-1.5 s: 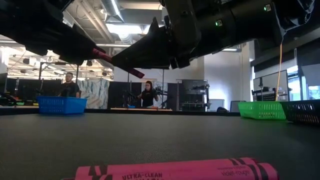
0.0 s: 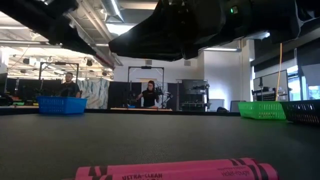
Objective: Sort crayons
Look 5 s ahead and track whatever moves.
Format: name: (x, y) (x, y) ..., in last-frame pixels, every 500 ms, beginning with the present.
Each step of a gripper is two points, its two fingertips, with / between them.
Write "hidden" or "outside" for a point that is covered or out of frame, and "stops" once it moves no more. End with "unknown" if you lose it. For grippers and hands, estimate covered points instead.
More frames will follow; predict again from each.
dark red crayon: (103, 60) (80, 75) (78, 97) hidden hidden hidden hidden hidden hidden hidden hidden
left gripper: (94, 55)/(96, 53) (80, 76)/(82, 75) (75, 98)/(78, 97) (70, 102)/(77, 100) (82, 84)/(85, 83) (75, 75)/(78, 73) (12, 88)/(17, 86) outside outside outside outside
right gripper: (109, 43)/(110, 51) (113, 62)/(115, 69) (112, 62)/(115, 69) (114, 64)/(117, 71) stops

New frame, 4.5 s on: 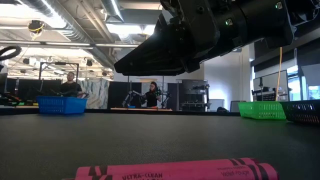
gray crayon: hidden hidden hidden hidden (47, 66) (81, 46) (110, 24) (115, 20) (114, 20) (115, 22) hidden
left gripper: outside outside outside outside (48, 63)/(56, 60) (80, 42)/(85, 36) (110, 26)/(114, 17) (115, 26)/(119, 18) (115, 27)/(118, 19) (108, 34)/(111, 28) (98, 48)/(101, 44)
right gripper: (114, 64)/(117, 72) (114, 64)/(117, 72) (114, 64)/(117, 72) (111, 62)/(118, 73) (107, 54)/(118, 69) (103, 39)/(117, 56) (97, 42)/(107, 53) (94, 46)/(99, 55) (91, 48)/(95, 55) (93, 50)/(96, 57) (127, 53)/(130, 58)

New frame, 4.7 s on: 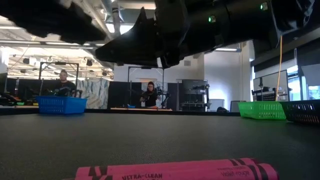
gray crayon: (116, 23) hidden hidden hidden (258, 80) (262, 102) hidden hidden hidden hidden hidden
left gripper: (103, 39)/(106, 35) (95, 54)/(98, 50) (86, 69)/(89, 65) (82, 75)/(86, 71) (82, 75)/(85, 71) (82, 75)/(85, 71) (82, 75)/(85, 71) (77, 76)/(80, 71) (78, 74)/(81, 69) stops
right gripper: (94, 51)/(98, 58) (148, 54)/(151, 59) (202, 56)/(205, 59) (232, 67)/(234, 69) (249, 87)/(251, 87) (256, 103)/(261, 103) (255, 102)/(261, 102) (238, 75)/(242, 75) outside outside outside

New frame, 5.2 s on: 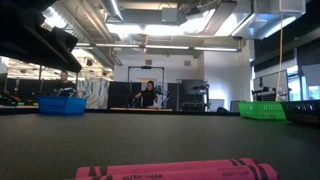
violet-red crayon: hidden hidden hidden hidden hidden hidden (269, 59) (203, 38) (158, 27) (129, 13) (119, 7)
left gripper: (79, 72)/(82, 67) (79, 72)/(82, 67) (79, 72)/(82, 67) (79, 72)/(82, 67) (79, 71)/(82, 67) (79, 71)/(82, 67) (81, 70)/(84, 66) (96, 65)/(99, 61) (119, 61)/(122, 57) (125, 47)/(127, 40) (125, 28)/(125, 18)
right gripper: outside outside outside outside outside outside (259, 54)/(263, 57) (198, 32)/(201, 37) (153, 19)/(156, 25) (124, 5)/(128, 10) (115, 0)/(118, 3)

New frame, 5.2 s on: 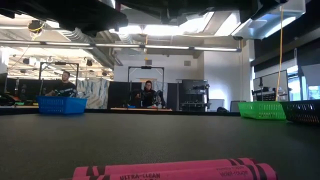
violet-red crayon: (118, 6) (110, 6) (102, 37) (93, 55) (80, 77) (71, 94) hidden hidden hidden hidden hidden
left gripper: (126, 25)/(126, 17) (117, 24)/(118, 17) (102, 53)/(105, 49) (89, 66)/(92, 64) (74, 85)/(77, 84) (63, 100)/(68, 100) (75, 89)/(78, 88) (88, 70)/(94, 69) (108, 49)/(113, 46) (61, 61)/(64, 56) outside
right gripper: (114, 0)/(118, 3) outside (148, 1)/(151, 6) (148, 1)/(151, 8) (147, 3)/(152, 10) (147, 4)/(153, 12) stops

